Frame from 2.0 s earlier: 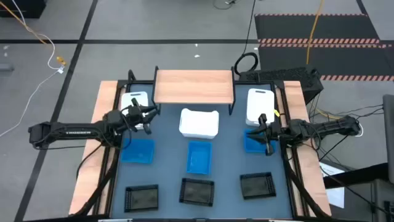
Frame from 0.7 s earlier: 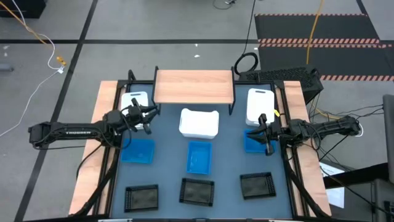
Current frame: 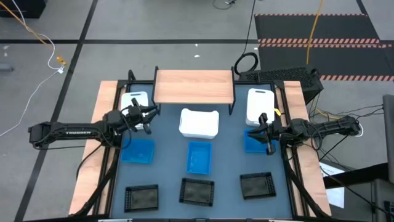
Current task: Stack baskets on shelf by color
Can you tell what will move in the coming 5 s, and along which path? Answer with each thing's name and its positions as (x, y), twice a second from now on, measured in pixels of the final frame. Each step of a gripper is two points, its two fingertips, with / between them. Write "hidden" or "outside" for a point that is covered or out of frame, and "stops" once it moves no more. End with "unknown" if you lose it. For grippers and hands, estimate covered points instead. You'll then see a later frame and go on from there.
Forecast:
robot's left gripper: (158, 107)/(160, 110) (158, 107)/(159, 110) (156, 103)/(158, 107) (156, 102)/(157, 106) (161, 95)/(163, 100) (164, 94)/(166, 98) (170, 91)/(172, 95) (171, 97)/(172, 101) (170, 99)/(172, 103) (169, 96)/(171, 100) (169, 96)/(171, 100)
robot's right gripper: (247, 136)/(247, 134) (248, 125)/(248, 123) (252, 121)/(252, 119) (253, 115)/(254, 111) (243, 111)/(247, 105) (239, 129)/(241, 123) (241, 130)/(245, 125) (251, 134)/(256, 131) (243, 142)/(248, 139) (241, 146)/(245, 143) (244, 147)/(247, 144)

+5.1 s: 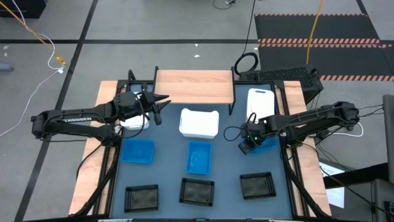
blue basket: (260, 141) (246, 150) (220, 144) (212, 82) (222, 75) (222, 79) (220, 83) (220, 82) (218, 86) (215, 93) (214, 96)
robot's left gripper: (169, 96)/(171, 100) (169, 97)/(171, 101) (169, 96)/(171, 100) (168, 90)/(170, 95) (165, 90)/(167, 94) stops
robot's right gripper: (245, 148)/(247, 146) (239, 162)/(239, 162) (225, 154)/(225, 154) (217, 94)/(217, 94) (224, 86)/(224, 85) (224, 91)/(224, 91) (223, 94)/(224, 90) (225, 92)/(226, 87) (222, 96)/(224, 92) (221, 90)/(223, 85) (227, 95)/(227, 90)

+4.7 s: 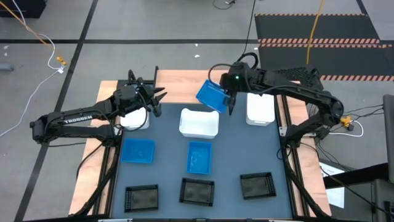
blue basket: (214, 96) (214, 96) (214, 96) (217, 91) (218, 89) (219, 86) stops
robot's left gripper: (165, 89)/(167, 92) (165, 89)/(168, 93) (172, 89)/(174, 93) (173, 84)/(176, 88) (175, 80)/(177, 84) (174, 79)/(177, 83) (162, 74)/(165, 78) (155, 88)/(158, 92) (161, 93)/(163, 97) (163, 93)/(164, 97) (163, 96)/(165, 100)
robot's right gripper: (220, 86)/(222, 81) (233, 99)/(231, 95) (228, 105)/(226, 101) (225, 104)/(224, 103) (219, 92)/(219, 92) (220, 96)/(220, 96) (218, 98)/(219, 95) (215, 118)/(213, 113) (213, 136)/(210, 133) (219, 128)/(216, 125) (217, 121)/(214, 118)

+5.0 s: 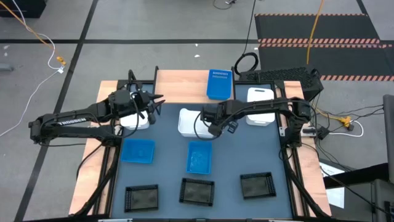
white basket: (198, 123) (199, 118) (196, 124) (185, 98) (189, 72) (196, 69) (196, 75) (196, 77) (196, 81) stops
robot's left gripper: (163, 96)/(165, 100) (163, 97)/(165, 101) (163, 97)/(165, 101) (157, 89)/(160, 93) (154, 87)/(157, 91) (153, 86)/(156, 90) (154, 85)/(157, 89) (151, 84)/(155, 87) (151, 84)/(155, 87) (147, 83)/(151, 87) (146, 87)/(149, 90)
robot's right gripper: (217, 121)/(214, 118) (218, 122)/(218, 122) (215, 127)/(215, 127) (200, 119)/(200, 119) (187, 88)/(187, 88) (196, 94)/(196, 94) (199, 96)/(199, 95) (200, 94)/(200, 94) (198, 96)/(199, 92) (201, 100)/(202, 94) (214, 147)/(211, 142)

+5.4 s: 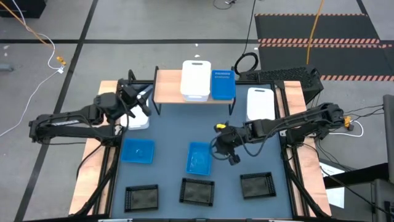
black basket: (258, 186) (258, 186) (258, 186) (258, 186) (258, 186) (258, 186) (258, 185) (259, 185) (243, 171) (210, 161) (175, 125)
robot's left gripper: (151, 84)/(154, 88) (161, 89)/(163, 94) (159, 83)/(162, 88) (169, 80)/(171, 85) (178, 85)/(180, 90) (182, 104)/(183, 109) (179, 108)/(181, 113) (173, 101)/(175, 105) (160, 93)/(163, 97) (143, 93)/(146, 97) (145, 97)/(148, 101)
robot's right gripper: (213, 150)/(211, 146) (212, 149)/(212, 146) (220, 151)/(221, 150) (236, 147)/(236, 147) (227, 170)/(227, 170) (238, 182)/(238, 182) (241, 189)/(246, 186) (242, 189)/(247, 187) (234, 187)/(234, 187) (207, 178)/(207, 178) (175, 144)/(175, 144)

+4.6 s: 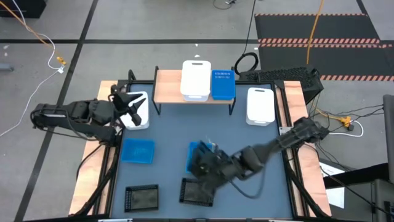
black basket: (203, 160) (168, 116) (171, 57) (169, 57) (168, 68) (167, 78) (166, 84) stops
robot's left gripper: (144, 95)/(147, 99) (145, 97)/(148, 101) (147, 89)/(150, 93) (152, 87)/(155, 90) (150, 87)/(154, 91) (149, 86)/(153, 90) (150, 86)/(153, 89) (148, 87)/(152, 90) (156, 93)/(159, 97) (160, 97)/(162, 101) (160, 96)/(162, 101)
robot's right gripper: (200, 174)/(200, 173) (174, 131)/(174, 131) (172, 77)/(172, 77) (174, 76)/(174, 76) (168, 93)/(168, 93) (168, 95)/(168, 95) (166, 98)/(168, 92) (186, 99)/(187, 92) (199, 147)/(199, 140) (196, 174)/(196, 168) (205, 171)/(205, 166)

